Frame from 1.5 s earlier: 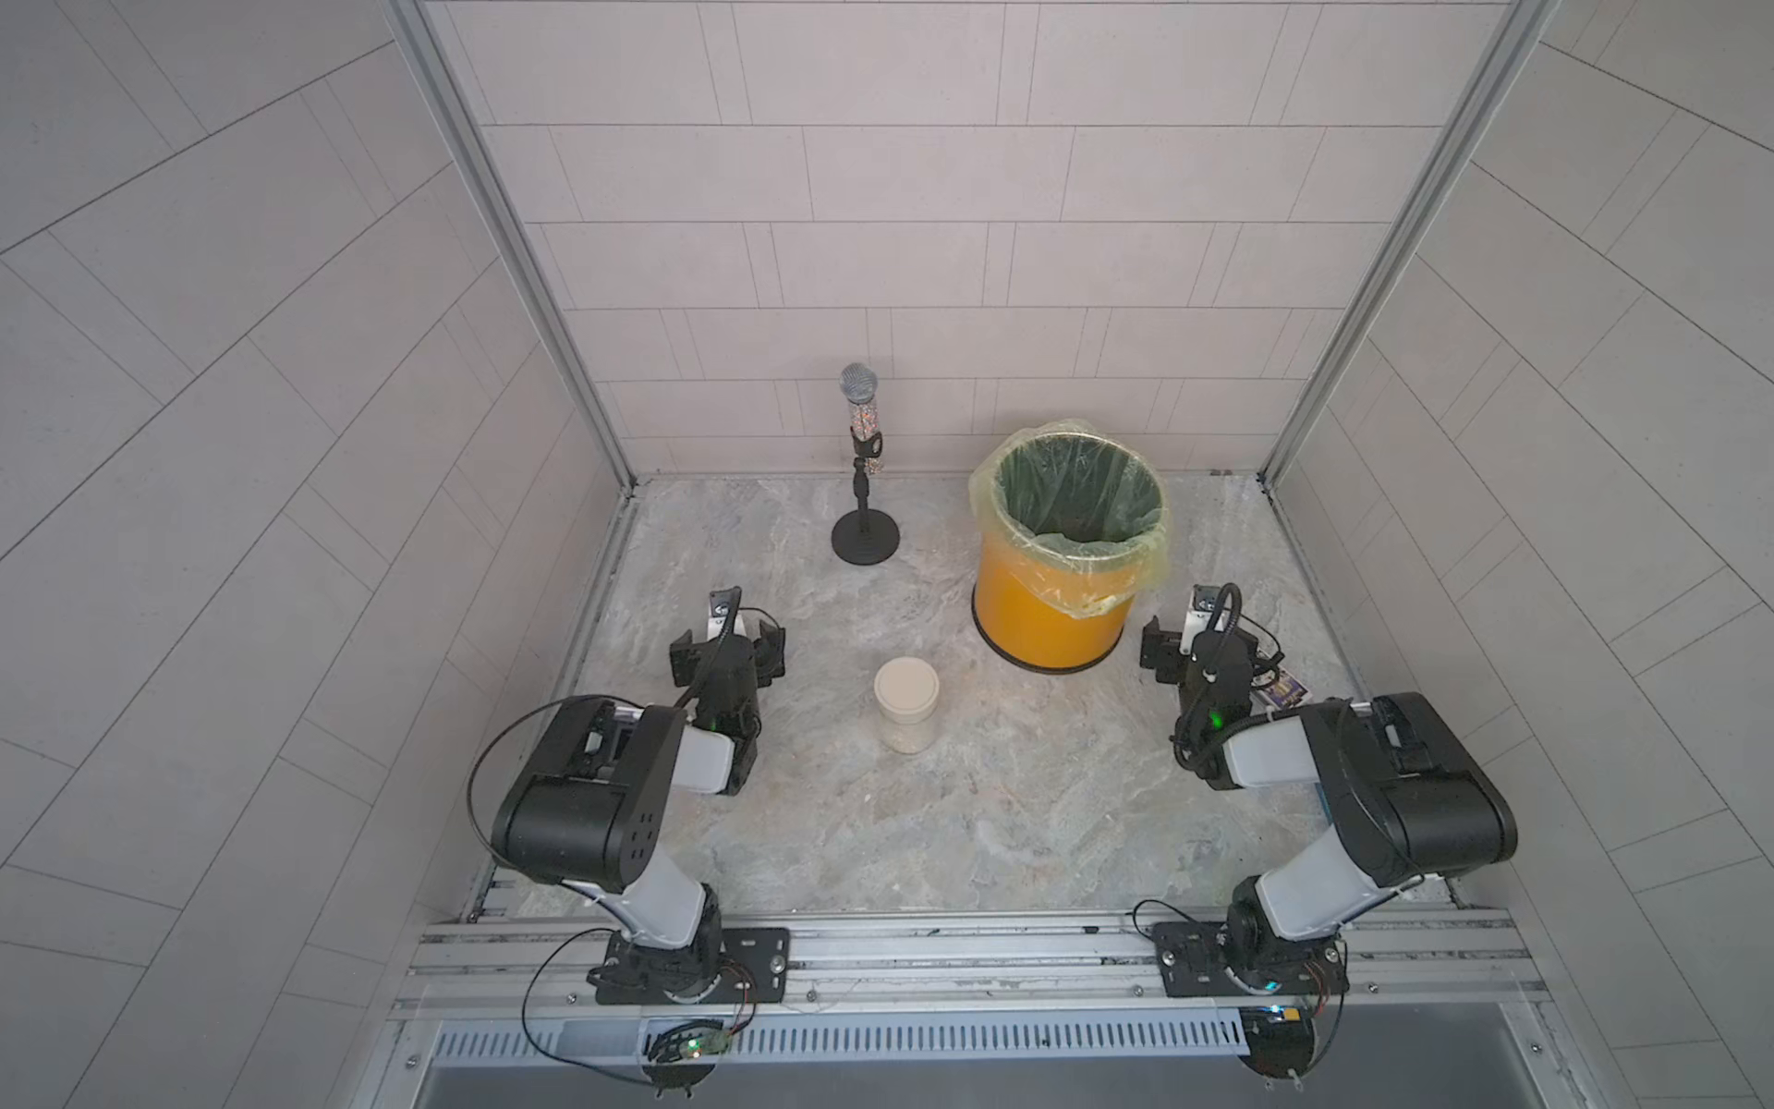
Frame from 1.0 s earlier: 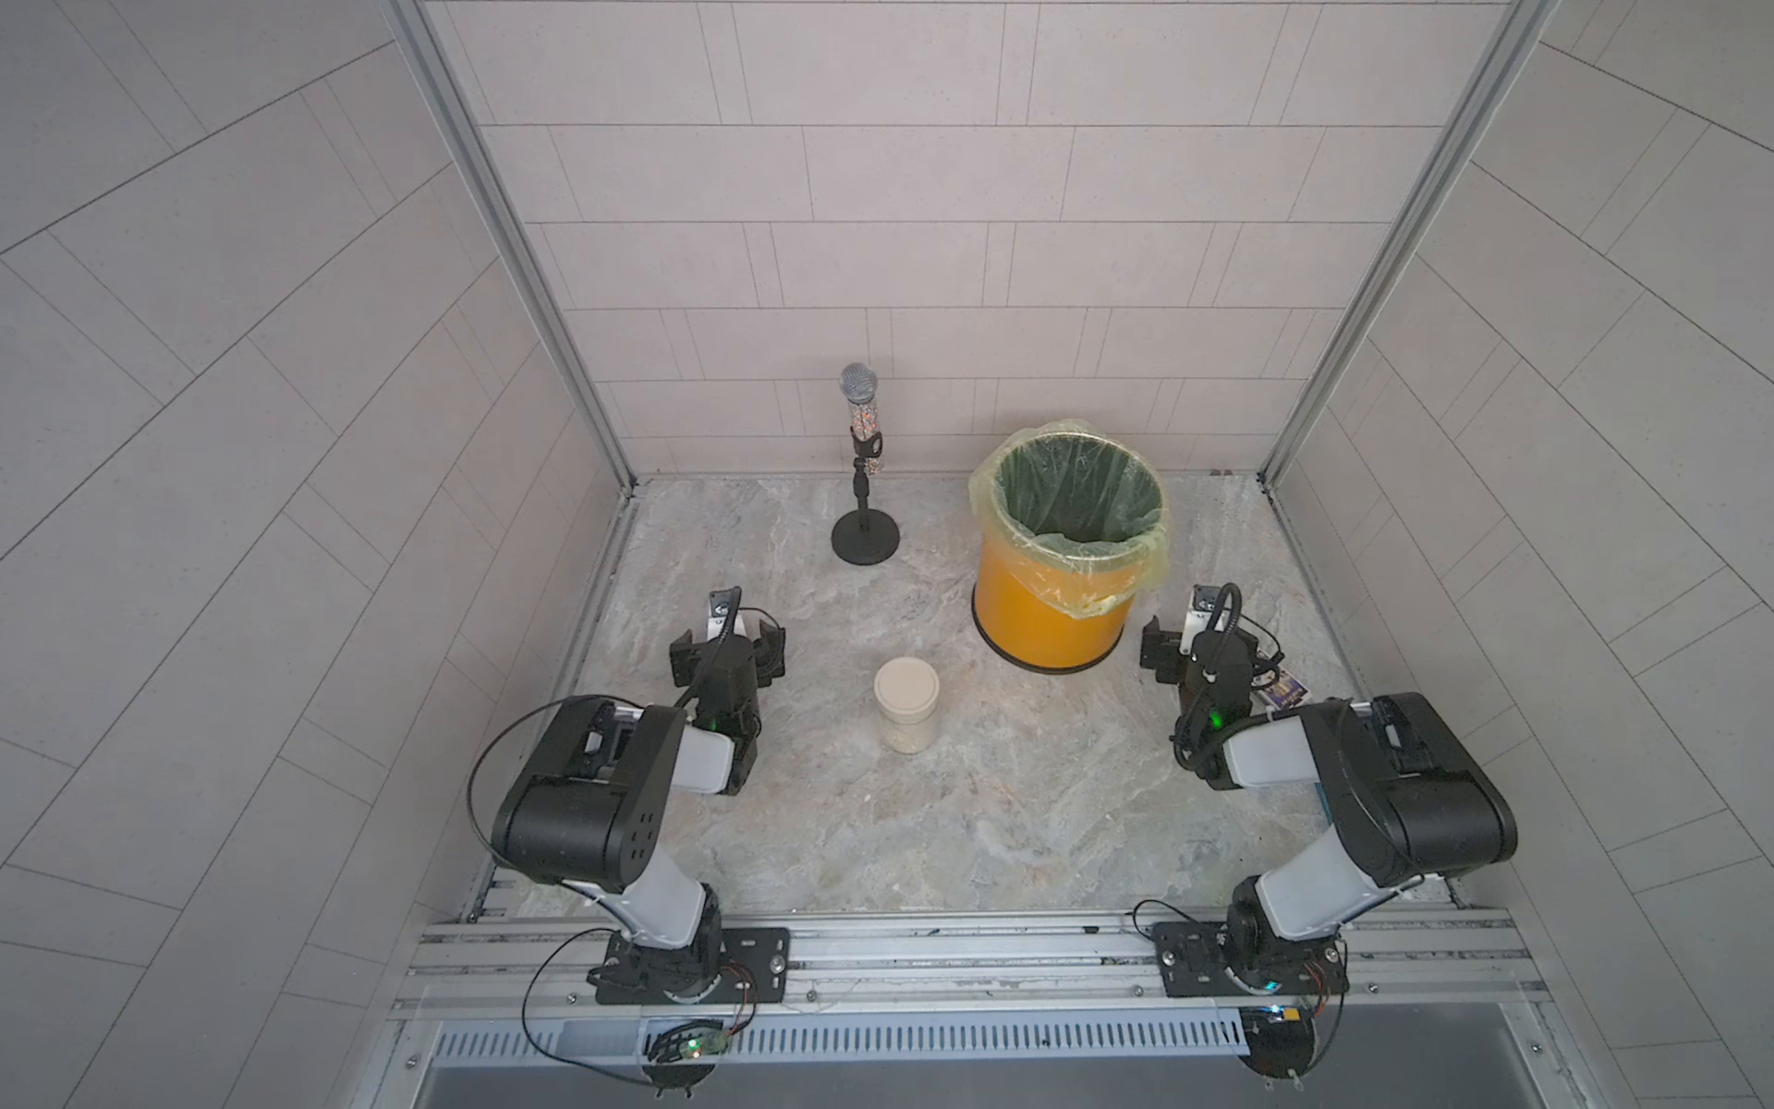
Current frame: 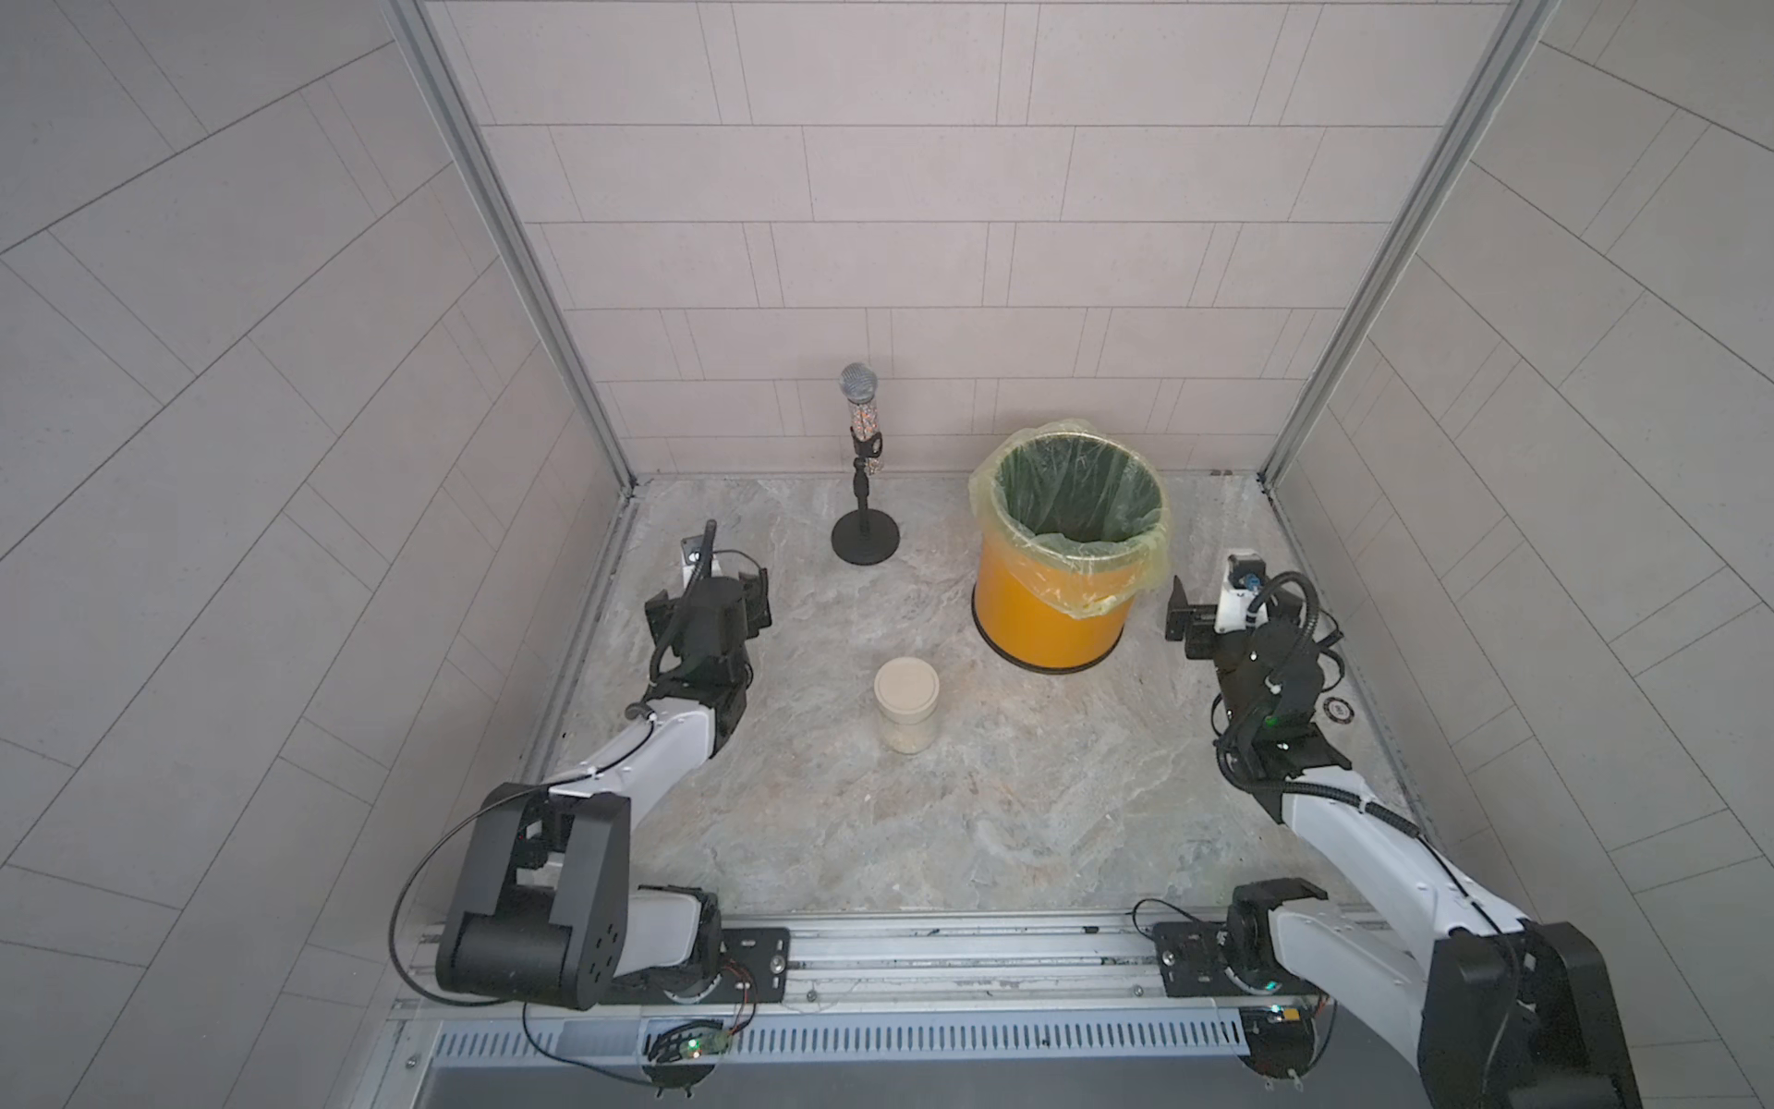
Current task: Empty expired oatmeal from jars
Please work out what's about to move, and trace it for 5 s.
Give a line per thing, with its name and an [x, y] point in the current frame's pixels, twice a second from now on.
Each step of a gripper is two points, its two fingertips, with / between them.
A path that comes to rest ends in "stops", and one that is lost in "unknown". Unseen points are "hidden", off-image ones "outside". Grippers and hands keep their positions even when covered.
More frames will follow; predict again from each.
left gripper: [660, 596]/[762, 571] [725, 631]/[812, 621] [790, 665]/[862, 671] [775, 698]/[862, 703] [760, 730]/[862, 736] [746, 762]/[862, 768] [749, 764]/[865, 768] [752, 765]/[868, 768] [773, 760]/[884, 774] [829, 748]/[930, 774] [866, 721]/[953, 745]
right gripper: [1175, 579]/[1283, 596] [1109, 609]/[1193, 602] [1042, 638]/[1103, 607] [990, 666]/[1048, 645] [937, 695]/[992, 683] [884, 724]/[937, 721] [884, 720]/[935, 719] [884, 717]/[933, 717] [887, 713]/[934, 713] [899, 706]/[946, 699] [905, 698]/[952, 691]

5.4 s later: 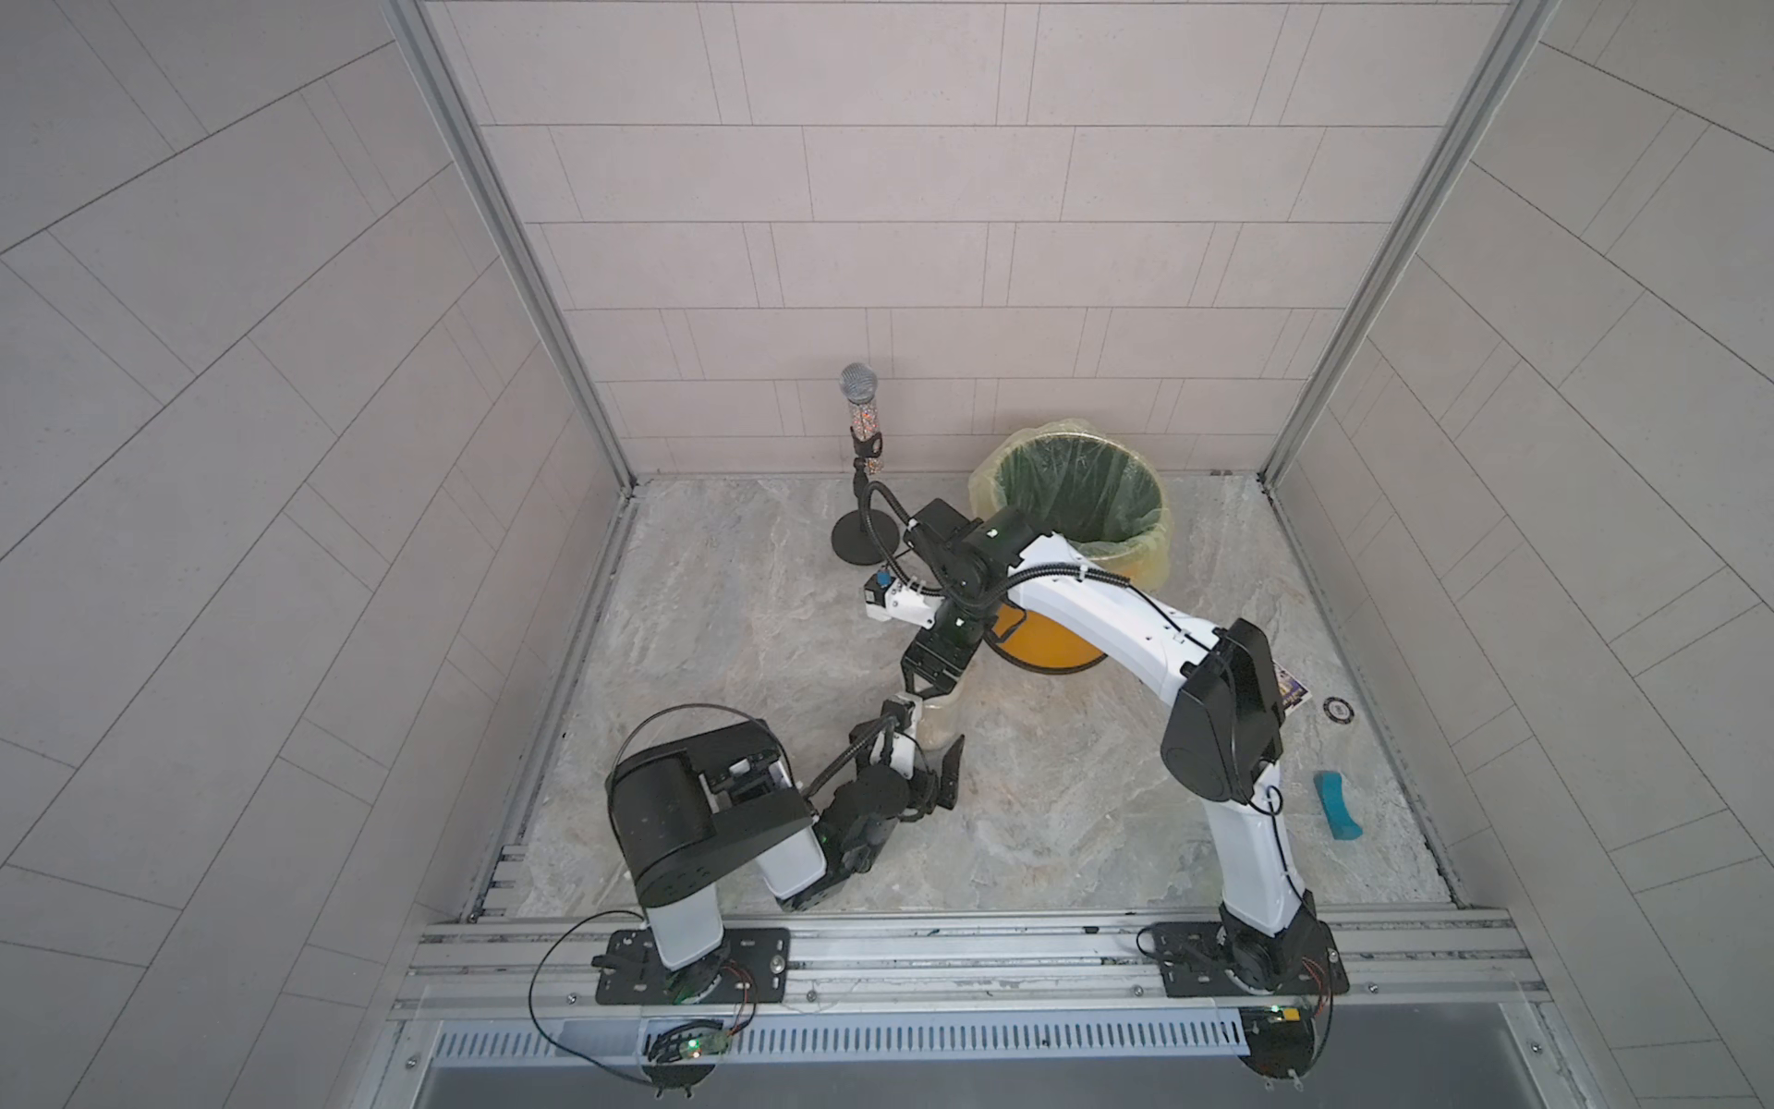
right gripper: [906, 693]/[956, 685] [912, 682]/[962, 676] [915, 679]/[965, 668] [915, 679]/[965, 668] [923, 693]/[967, 665] [931, 699]/[967, 657] [942, 714]/[970, 661] [942, 707]/[970, 657] stops

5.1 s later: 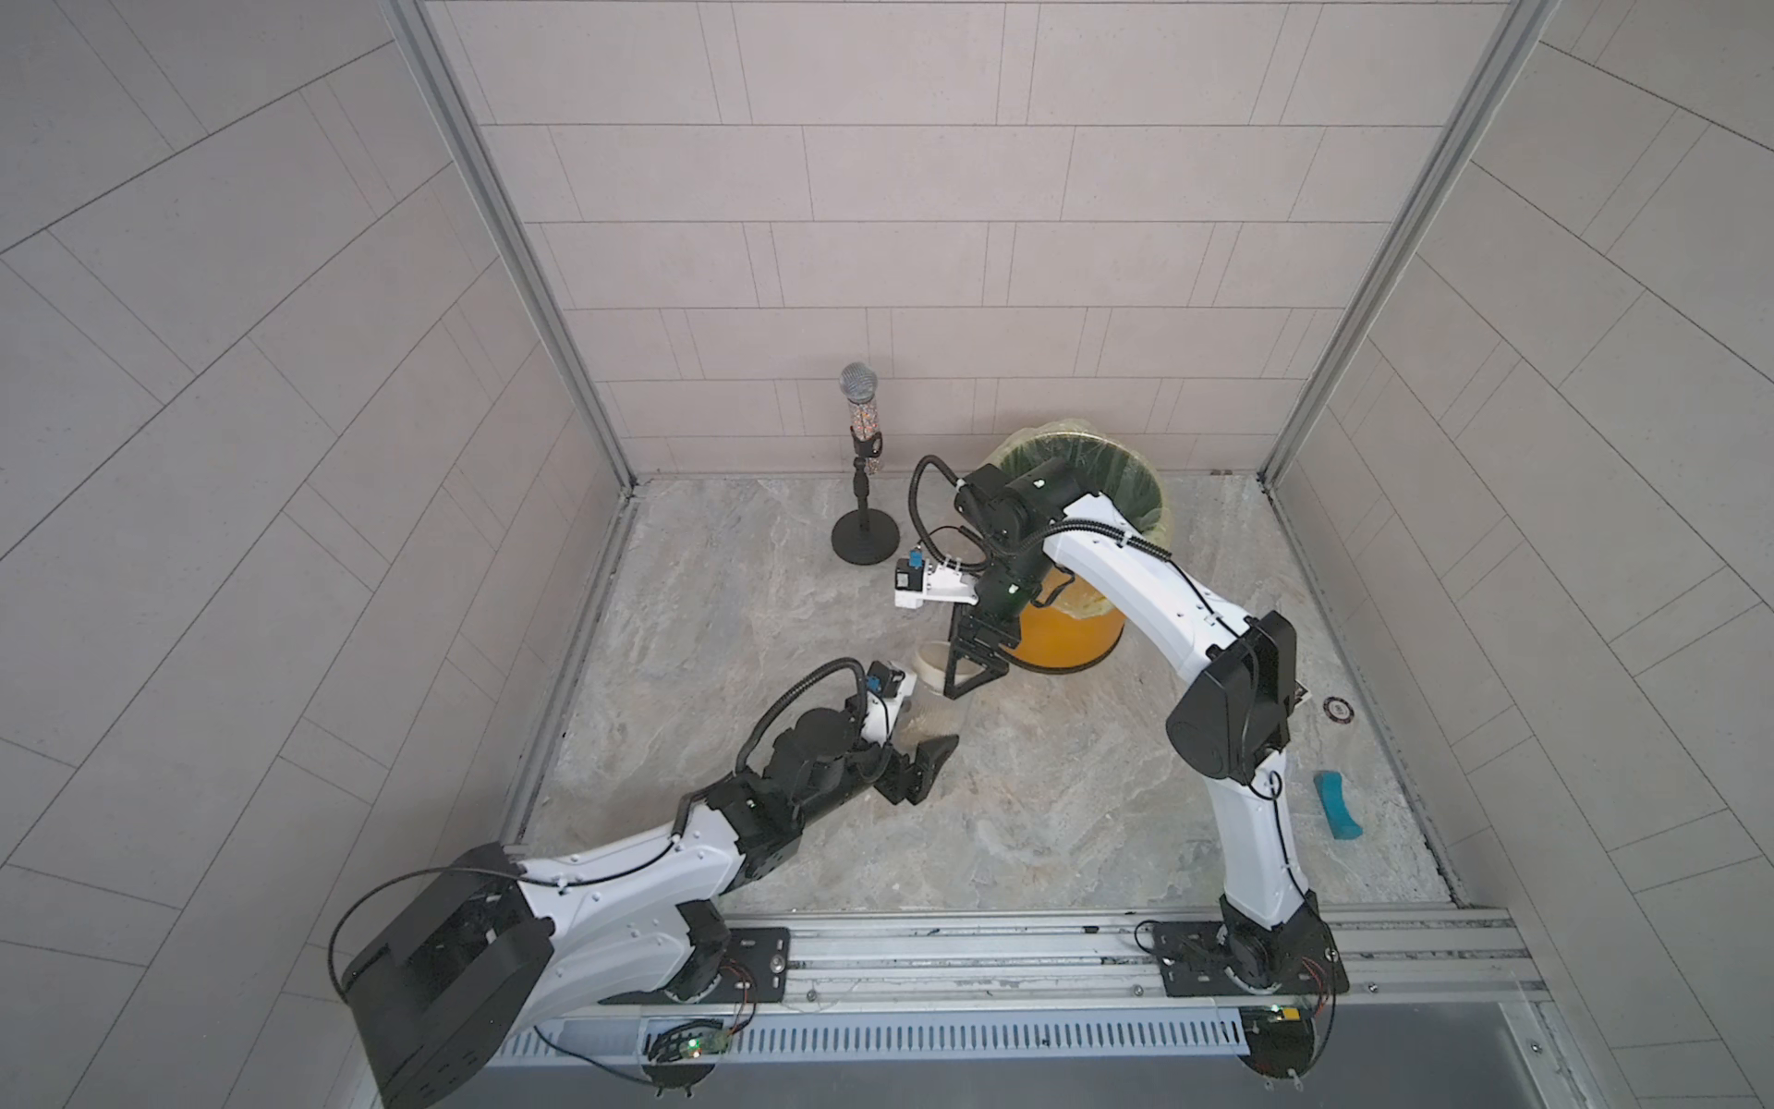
right gripper: [948, 696]/[962, 640] [931, 679]/[954, 629] [915, 671]/[959, 632] [917, 672]/[959, 632] [930, 677]/[962, 632] [938, 684]/[962, 630] [949, 699]/[964, 639] [950, 693]/[961, 633] [929, 675]/[957, 621] stops

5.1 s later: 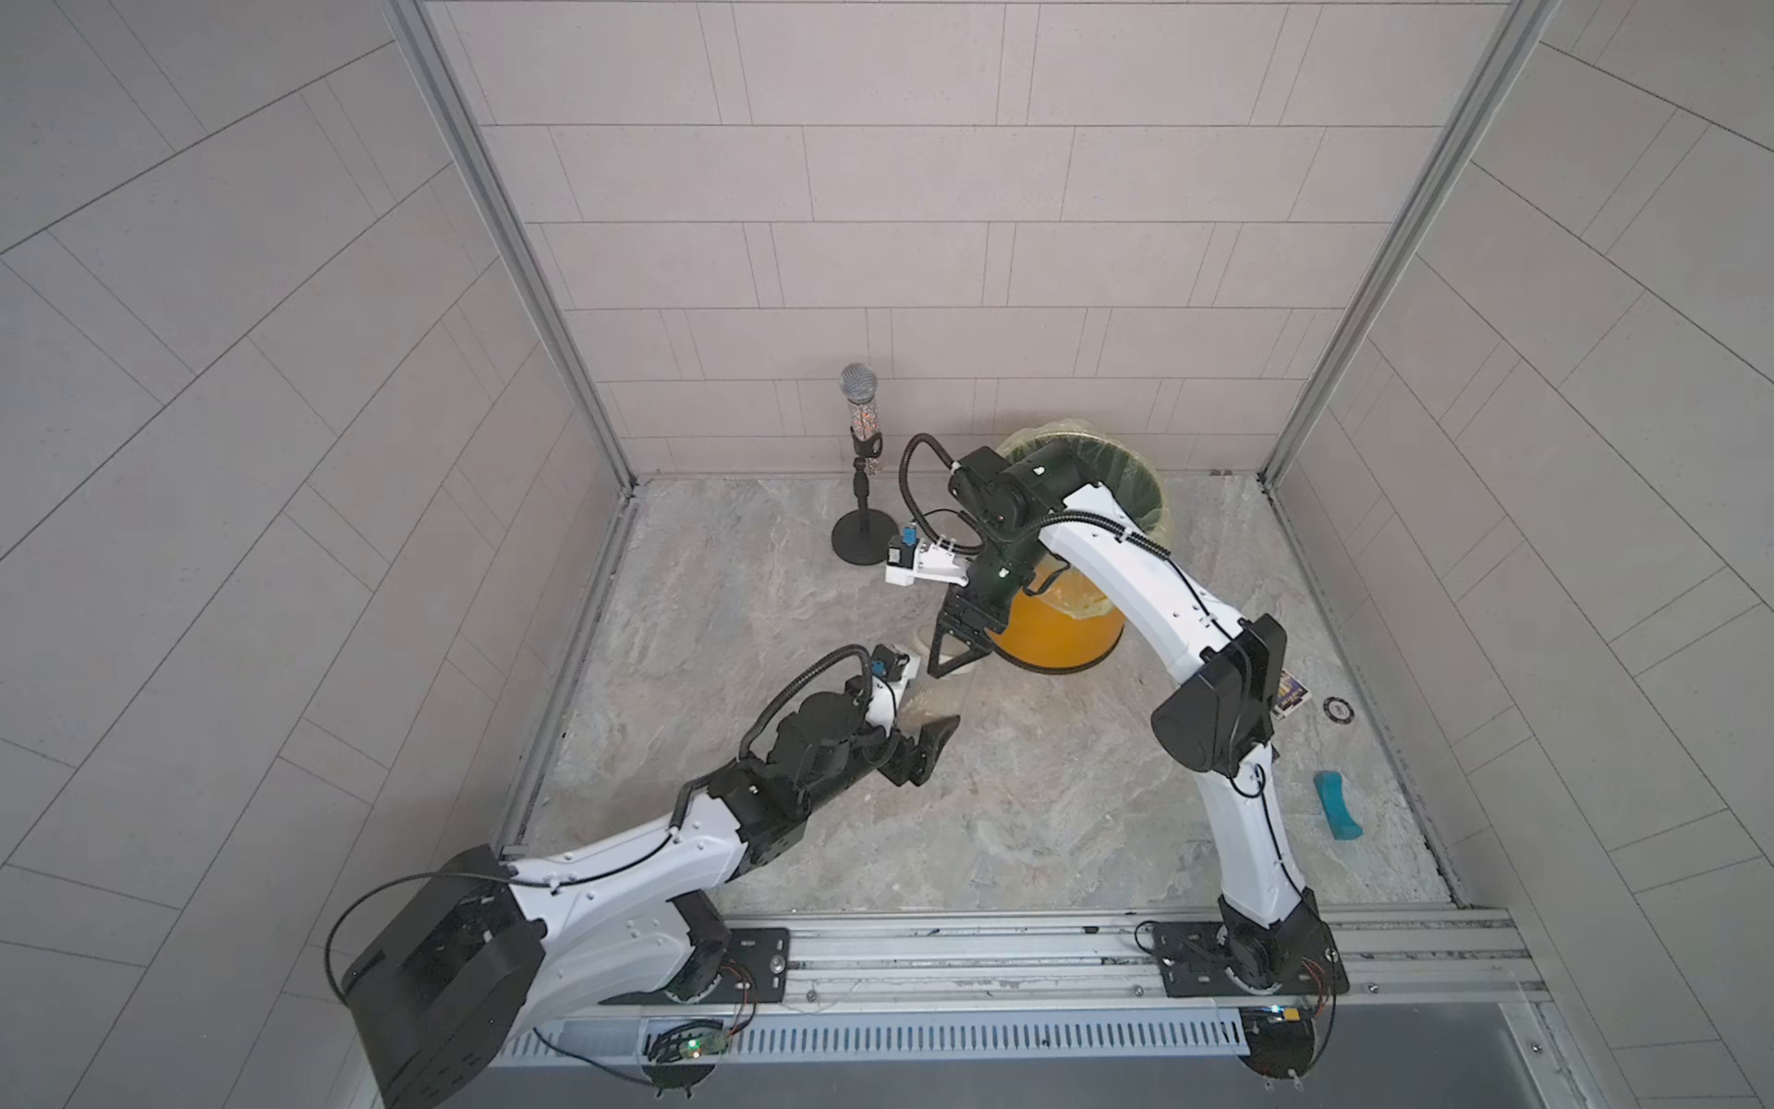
right gripper: [934, 676]/[959, 621] [945, 688]/[959, 627] [959, 693]/[962, 629] [955, 654]/[962, 591] [937, 655]/[967, 599] [932, 658]/[964, 613] [944, 674]/[962, 618] [963, 682]/[965, 618] [976, 682]/[969, 618] [965, 651]/[959, 587] [937, 645]/[970, 595]

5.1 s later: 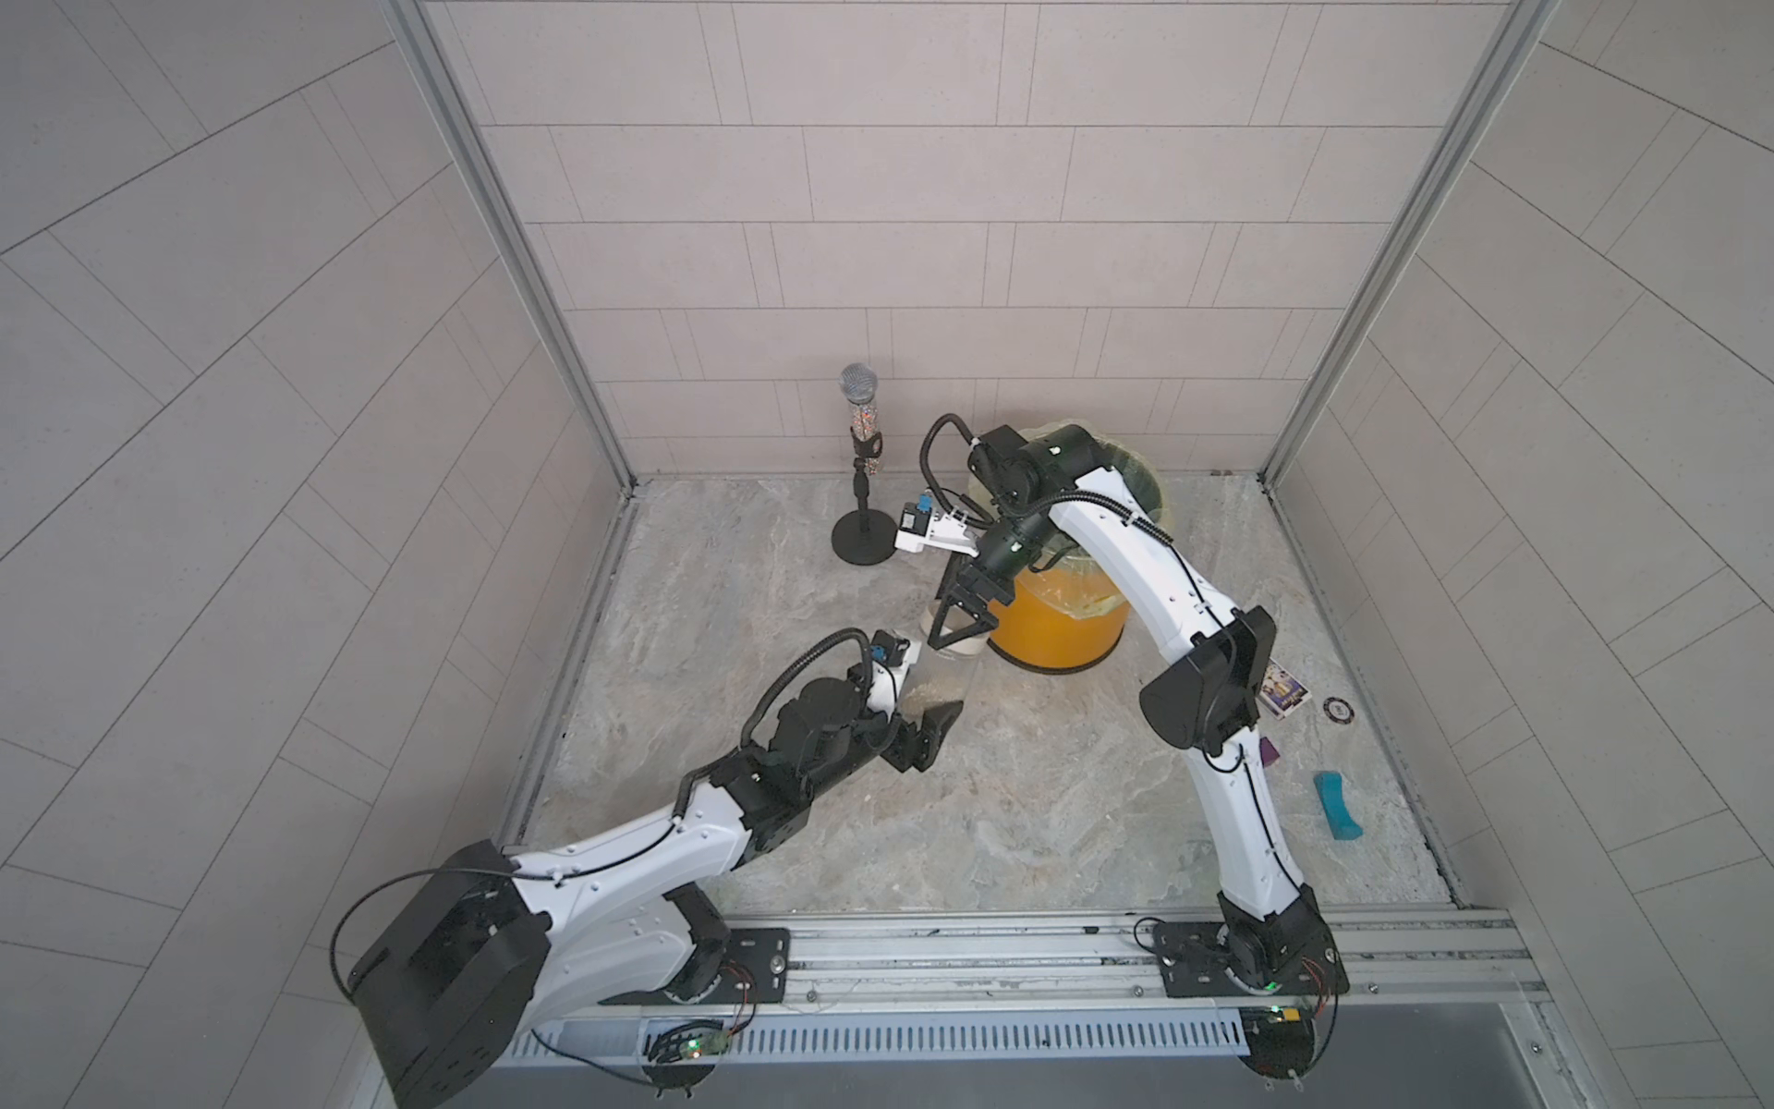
beige jar lid: [959, 627] [965, 629] [967, 631] [969, 631] [976, 626] [1043, 658] [1136, 710] [1171, 736] [1186, 754] stops
right gripper: [931, 646]/[973, 599] [937, 649]/[976, 602] [937, 651]/[979, 603] [940, 654]/[979, 603] [958, 654]/[983, 598] [1022, 691]/[1053, 634] [1106, 743]/[1154, 692] [1144, 760]/[1196, 725] [1162, 779]/[1212, 745] [1164, 753]/[1217, 756] [1162, 713]/[1228, 740]

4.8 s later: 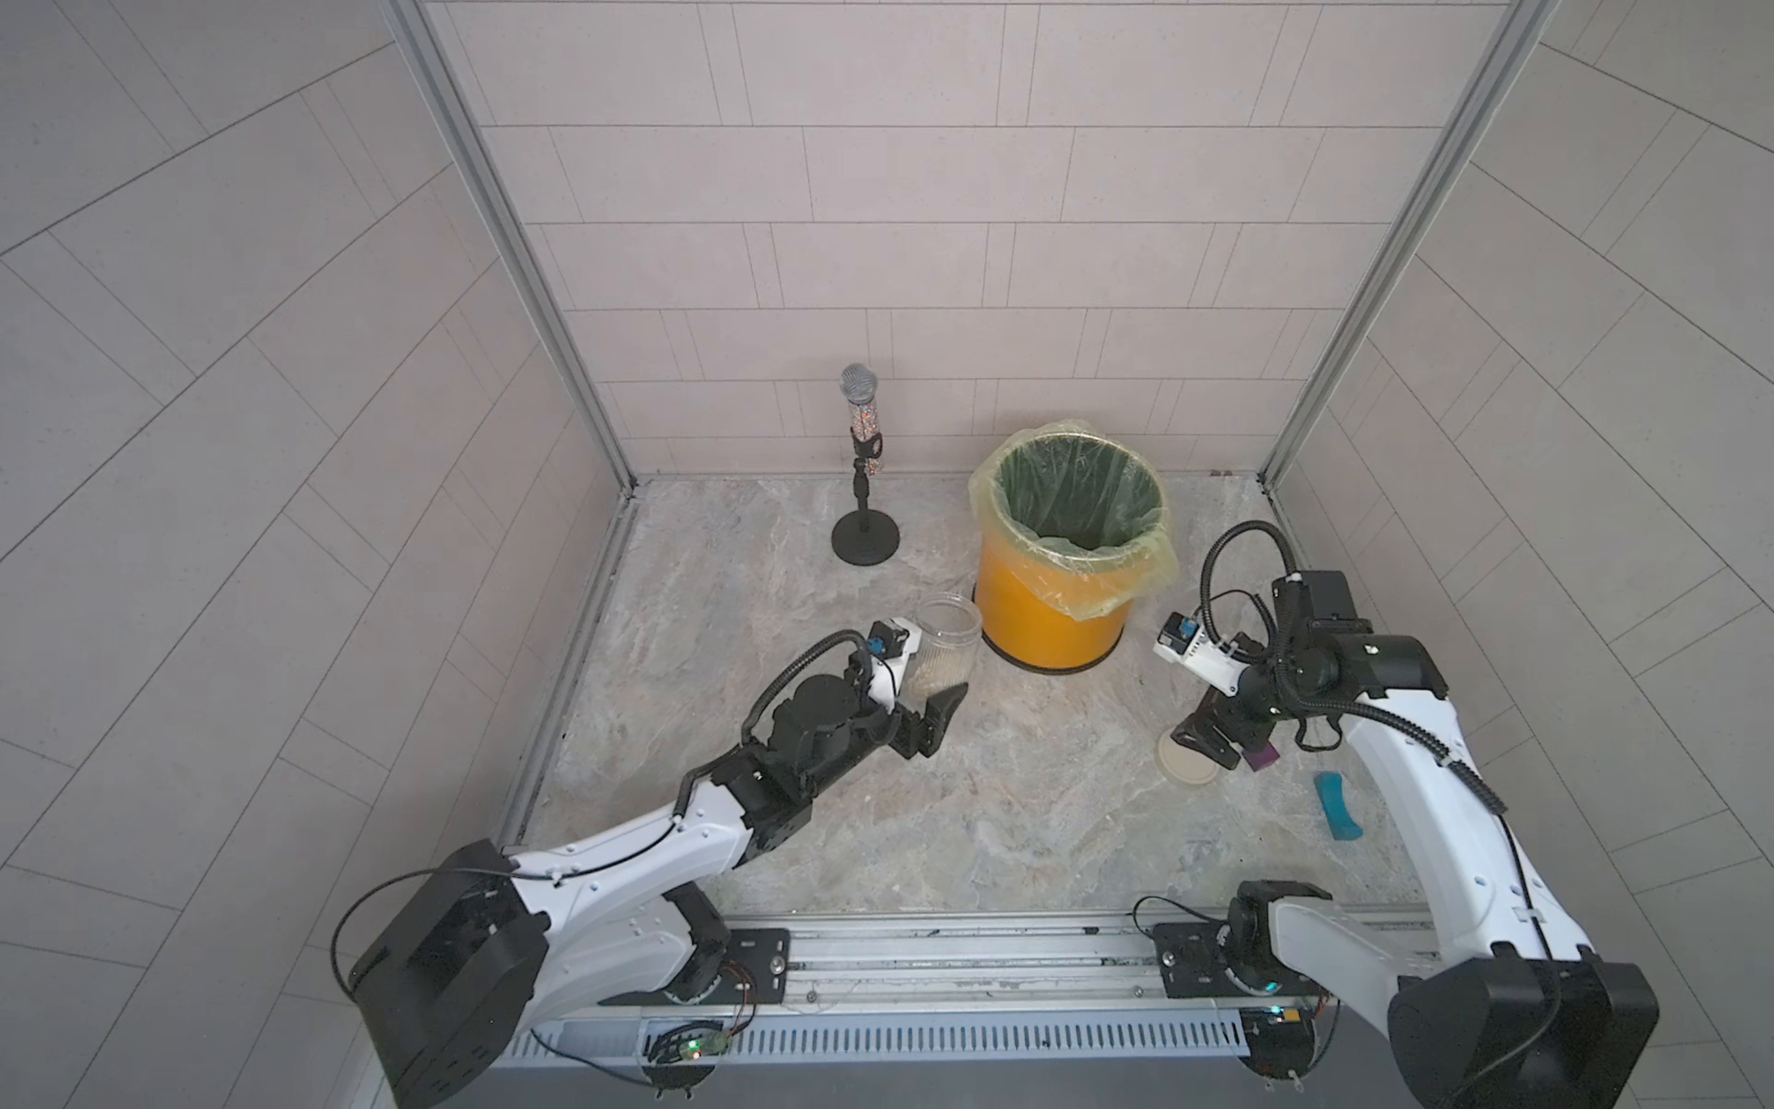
clear oatmeal jar: [942, 643] [948, 649] [976, 701] [968, 706] [965, 707] [971, 715] [988, 725] stops
left gripper: [904, 646]/[970, 682] [909, 652]/[976, 690] [934, 693]/[998, 740] [929, 698]/[993, 745] [926, 699]/[990, 746] [934, 704]/[993, 752] [954, 710]/[1010, 758] [969, 705]/[1026, 751] [971, 695]/[1032, 738] [967, 685]/[1032, 726] [947, 674]/[1016, 713]
right gripper: [1172, 735]/[1233, 765] [1142, 671]/[1217, 690] [1062, 676]/[1136, 682] [1010, 674]/[1070, 662] [992, 679]/[1044, 661] [988, 682]/[1038, 665] [995, 685]/[1038, 673] [1001, 688]/[1040, 680] [1002, 689]/[1041, 681] [999, 691]/[1039, 687] [982, 696]/[1029, 706]

